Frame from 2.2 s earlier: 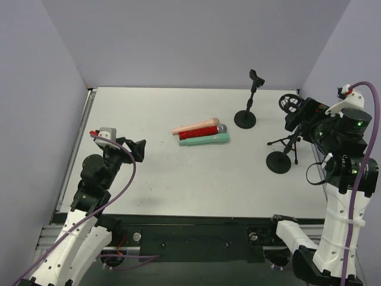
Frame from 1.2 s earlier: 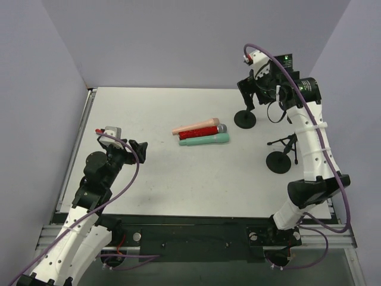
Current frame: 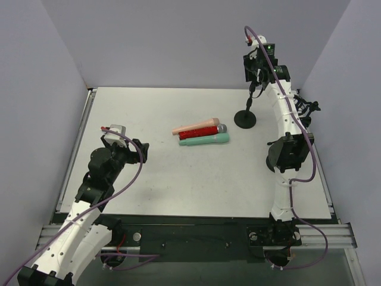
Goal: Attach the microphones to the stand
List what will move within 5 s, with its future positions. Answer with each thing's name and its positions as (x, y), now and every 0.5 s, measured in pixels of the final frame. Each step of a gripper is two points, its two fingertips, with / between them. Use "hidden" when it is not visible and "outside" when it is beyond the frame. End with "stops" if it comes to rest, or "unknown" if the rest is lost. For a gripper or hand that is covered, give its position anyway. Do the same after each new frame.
black round-base microphone stand: (249, 104) (248, 105) (242, 126) (229, 154) (221, 164) (216, 168) stops
robot's left gripper: (129, 141)/(148, 143) (128, 140)/(148, 143) (127, 139)/(146, 143) (126, 139)/(146, 143) (131, 140)/(150, 144) (146, 129)/(163, 131) (179, 113)/(186, 117) (192, 126)/(195, 130) (192, 123)/(197, 127) (190, 124)/(194, 130) (188, 129)/(193, 136)
robot's right gripper: (248, 76)/(255, 75) (247, 77)/(250, 76) (245, 94)/(248, 92) (220, 138)/(222, 135) (214, 153)/(218, 139) (229, 153)/(237, 131) (238, 184)/(243, 163) (243, 188)/(243, 167) (245, 192)/(243, 170) stops

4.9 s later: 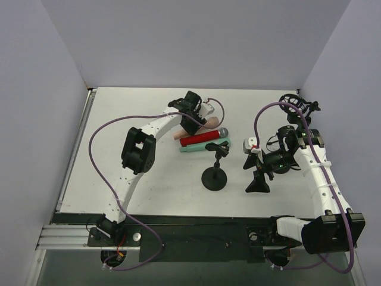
peach microphone: (197, 128) (196, 128) (190, 115) (183, 117) (184, 135) (188, 143) (190, 144) (190, 144) (194, 145) (199, 146) (200, 146)
mint green microphone: (206, 146) (207, 154) (208, 161) stops
robot's left gripper: (188, 129)/(193, 135) (188, 131)/(192, 135) (182, 122)/(187, 126) (174, 125)/(179, 129) (182, 146)/(186, 151) (185, 150)/(188, 155) (186, 151)/(190, 157) (187, 152)/(190, 158) (190, 151)/(194, 157) (196, 154)/(199, 160) (196, 153)/(199, 159)
robot's right gripper: (246, 191)/(243, 169) (246, 190)/(243, 167) (245, 189)/(241, 168) (247, 178)/(249, 154) (237, 163)/(238, 139) (230, 157)/(231, 135) (227, 158)/(226, 136) (225, 162)/(221, 140) (223, 158)/(221, 147) (224, 160)/(222, 146) (221, 161)/(219, 147)

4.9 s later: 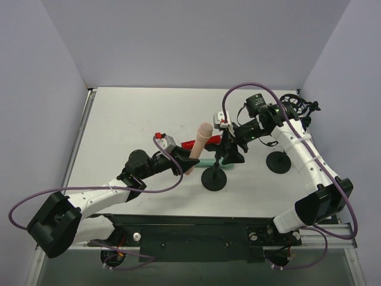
peach microphone: (200, 146) (200, 145) (200, 146) (203, 143) (206, 141) (208, 140) (210, 140) (212, 141) (212, 142) (209, 143) (205, 142)
robot's left gripper: (196, 153)/(199, 159) (196, 152)/(200, 158) (200, 153)/(203, 159) (202, 149)/(205, 156) (205, 148)/(207, 155) (207, 146)/(209, 153) (207, 146)/(210, 153) (207, 148)/(209, 155) (210, 148)/(212, 155) (205, 142)/(210, 153) (185, 140)/(195, 156)
robot's right gripper: (222, 163)/(220, 146) (221, 156)/(220, 149) (221, 159)/(220, 149) (219, 157)/(219, 151) (219, 157)/(219, 150) (220, 156)/(220, 149) (220, 161)/(221, 148) (219, 156)/(220, 150) (219, 161)/(220, 147) (223, 163)/(225, 144) (230, 178)/(232, 157)

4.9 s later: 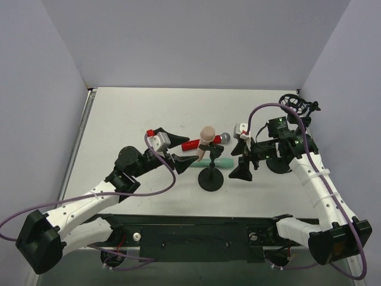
peach microphone: (205, 142) (207, 141) (207, 141) (208, 141) (210, 140) (210, 139) (202, 137) (154, 116) (107, 97) (101, 93) (99, 101)
mint green microphone: (208, 163) (208, 163) (208, 163) (208, 161) (208, 158) (207, 152) stops
black round-base microphone stand: (212, 169) (213, 169) (213, 169) (214, 168) (217, 166) (216, 166) (208, 165) (168, 145) (128, 127) (120, 122) (119, 125)
robot's left gripper: (189, 139)/(198, 155) (195, 175)/(202, 190) (202, 175)/(212, 187) (214, 162)/(220, 167) (213, 158)/(220, 162) (219, 153)/(222, 155) (219, 156)/(221, 157) (171, 130)/(173, 131) (120, 116)/(122, 116) (116, 109)/(118, 109) (109, 111)/(122, 111)
robot's right gripper: (229, 175)/(231, 154) (233, 180)/(236, 161) (233, 179)/(236, 160) (233, 179)/(237, 160) (233, 179)/(237, 160) (233, 179)/(237, 160) (233, 180)/(237, 160) (234, 181)/(237, 161) (234, 181)/(237, 162) (234, 182)/(237, 163) (235, 185)/(237, 164)

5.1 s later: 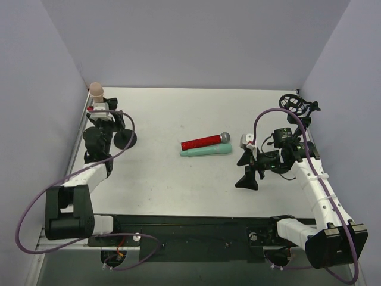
black round-base microphone stand: (286, 147) (286, 147) (286, 147) (286, 147) (286, 147) (286, 147) (279, 152) (255, 171) (238, 165) (223, 161) (223, 165)
robot's left gripper: (107, 110)/(121, 110) (103, 123)/(122, 122) (136, 145)/(152, 151) (136, 149)/(153, 157) (136, 149)/(152, 156) (137, 150)/(153, 156) (137, 149)/(153, 156) (138, 150)/(154, 157) stops
robot's right gripper: (235, 185)/(237, 165) (241, 185)/(244, 163) (261, 180)/(279, 164) (293, 147)/(318, 152) (289, 133)/(310, 135) (288, 134)/(296, 133) (285, 137)/(290, 136) (253, 156)/(256, 152) (226, 157)/(226, 152) (212, 147)/(213, 143) (216, 156)/(217, 148)

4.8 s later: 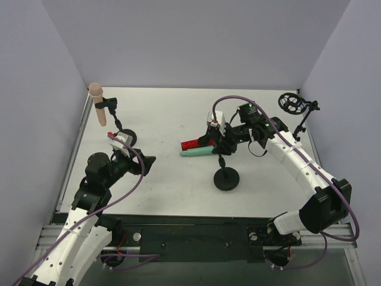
mint green microphone: (207, 151) (207, 151) (207, 151) (207, 151) (207, 151) (207, 151) (207, 151) (206, 153) (206, 157) (205, 160) (195, 158)
black round-base microphone stand: (222, 163) (224, 168) (227, 171) (227, 171) (227, 171) (227, 171) (227, 171) (228, 172) (229, 173) stops
robot's left gripper: (140, 150)/(155, 157) (144, 150)/(158, 158) (165, 157)/(175, 166) (177, 151)/(188, 159) (191, 151)/(199, 163) (199, 144)/(205, 156) (204, 144)/(209, 154) (207, 147)/(210, 157) (207, 151)/(210, 160) (205, 158)/(207, 165) (193, 163)/(197, 170)
robot's right gripper: (212, 152)/(213, 147) (222, 163)/(226, 149) (234, 182)/(235, 162) (247, 184)/(245, 164) (248, 181)/(246, 161) stops

